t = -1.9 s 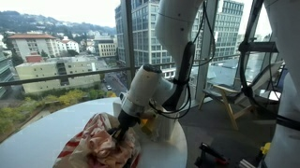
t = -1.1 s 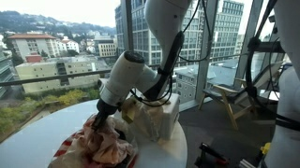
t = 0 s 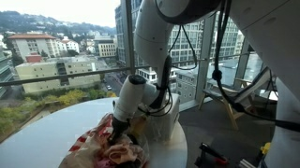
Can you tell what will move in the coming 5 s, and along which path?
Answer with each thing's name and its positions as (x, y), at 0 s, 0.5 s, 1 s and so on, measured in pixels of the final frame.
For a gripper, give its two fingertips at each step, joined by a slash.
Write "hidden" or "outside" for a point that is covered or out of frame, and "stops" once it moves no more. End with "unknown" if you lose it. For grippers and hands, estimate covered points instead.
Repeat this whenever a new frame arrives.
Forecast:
red and white plastic bag: (103, 147) (112, 147) stops
peach cloth: (120, 150) (125, 148) stops
white towel: (152, 117) (152, 117) (152, 117) (152, 117) (152, 117) (153, 117) (153, 117) (154, 116) (155, 115) (155, 113) (139, 108)
dark navy cloth: (132, 140) (140, 141) stops
pink cloth: (105, 164) (111, 166) stops
gripper: (113, 146)/(113, 147) (121, 137)/(116, 143) (126, 112)/(117, 121) (146, 94)/(137, 103) (156, 87)/(146, 95) (159, 91)/(148, 99) (161, 97)/(150, 105) (164, 101)/(154, 109) (163, 103)/(158, 106) (160, 95)/(159, 96) (139, 88)/(138, 89)

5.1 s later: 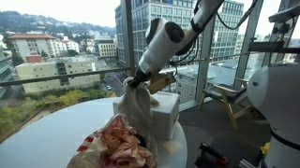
white towel: (136, 107) (105, 107) (119, 106) (135, 106) (156, 112) (153, 120) (143, 122) (136, 130) (135, 138) (134, 142) (132, 146)
gripper: (135, 88)/(134, 89) (101, 85)/(100, 86) (102, 76)/(100, 76) (120, 71)/(118, 72) (151, 76)/(150, 77) (151, 96)/(150, 96) (139, 95)/(138, 96) (127, 106)/(126, 108) (134, 126)/(133, 128) (124, 138)/(123, 140) (120, 145)/(120, 146)

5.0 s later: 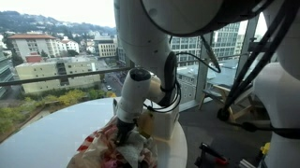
white towel: (132, 146) (131, 145) (133, 141) (131, 139) (131, 139) (131, 139) (130, 140) (128, 140) stops
gripper: (120, 145)/(120, 146) (119, 143)/(117, 148) (130, 126)/(122, 136) (148, 116)/(138, 123) (158, 139)/(148, 149) (167, 161)/outside (161, 157)/outside (158, 150)/(146, 163) (161, 153)/(147, 165) (161, 156)/(146, 166) (160, 158)/outside

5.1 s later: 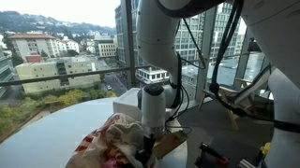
red and white plastic bag: (111, 146) (112, 146) (115, 145) (119, 145) (122, 143) (122, 141) (122, 139) (120, 138) (128, 139) (137, 140) (142, 141)
peach cloth: (122, 150) (123, 150) (126, 149) (129, 147) (130, 143) (129, 135) (126, 128) (124, 122) (134, 128) (144, 134) (149, 138)
white towel: (127, 139) (127, 139) (129, 137) (132, 134) (130, 132) (124, 128) (117, 126) (111, 126) (120, 125) (132, 125) (138, 126)
dark navy cloth: (131, 165) (132, 165) (138, 163) (144, 161) (146, 154) (143, 143) (138, 134) (131, 126) (145, 133) (162, 141) (170, 146)
pink cloth: (110, 163) (112, 163) (119, 163) (125, 162) (127, 158) (124, 149) (120, 143) (115, 140) (127, 142) (144, 144) (152, 147)
gripper: (161, 158)/outside (160, 160)/outside (156, 161)/(154, 163) (160, 153)/(159, 153) (159, 145)/(159, 146) (157, 128)/(157, 128) (149, 110)/(149, 110) (149, 108)/(148, 108) (155, 114)/(150, 116) (162, 111)/(149, 117) (177, 125)/(162, 132)

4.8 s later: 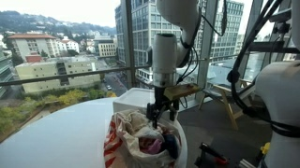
red and white plastic bag: (142, 141) (142, 141) (142, 141) (142, 141) (142, 141) (142, 141) (143, 141) (144, 139) (147, 137) (149, 136) (144, 133)
peach cloth: (149, 138) (149, 138) (149, 138) (149, 138) (149, 138) (149, 138) (150, 136) (151, 132) (150, 129) (151, 129) (144, 126)
white towel: (138, 126) (138, 126) (138, 126) (138, 126) (138, 126) (138, 126) (139, 126) (138, 126) (134, 128) (135, 129) (128, 131)
dark navy cloth: (170, 146) (170, 146) (170, 146) (170, 146) (171, 146) (172, 146) (172, 142) (171, 134) (167, 127) (169, 125) (160, 121)
pink cloth: (152, 147) (152, 147) (152, 147) (152, 147) (152, 147) (153, 147) (154, 145) (153, 142) (152, 141) (155, 141) (148, 139)
gripper: (172, 120)/(156, 127) (184, 123)/(169, 130) (189, 128)/(174, 135) (186, 135)/(171, 142) (182, 136)/(169, 144) (178, 134)/(171, 141) (177, 132)/(177, 132) (175, 121)/(175, 121) (172, 108)/(172, 108) (168, 112)/(168, 112) (163, 100)/(163, 100)

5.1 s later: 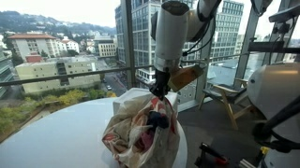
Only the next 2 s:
red and white plastic bag: (143, 133) (140, 138) (139, 142) (143, 140) (144, 140)
peach cloth: (142, 126) (140, 132) (141, 141) (145, 134) (146, 133)
white towel: (127, 131) (125, 134) (125, 138) (128, 133) (130, 133)
dark navy cloth: (158, 120) (156, 128) (157, 139) (163, 131) (164, 132)
pink cloth: (147, 139) (142, 143) (144, 150) (150, 143) (151, 143)
gripper: (162, 100)/(162, 100) (144, 120)/(144, 120) (145, 139)/(144, 139) (152, 122)/(146, 129) (140, 104)/(132, 117)

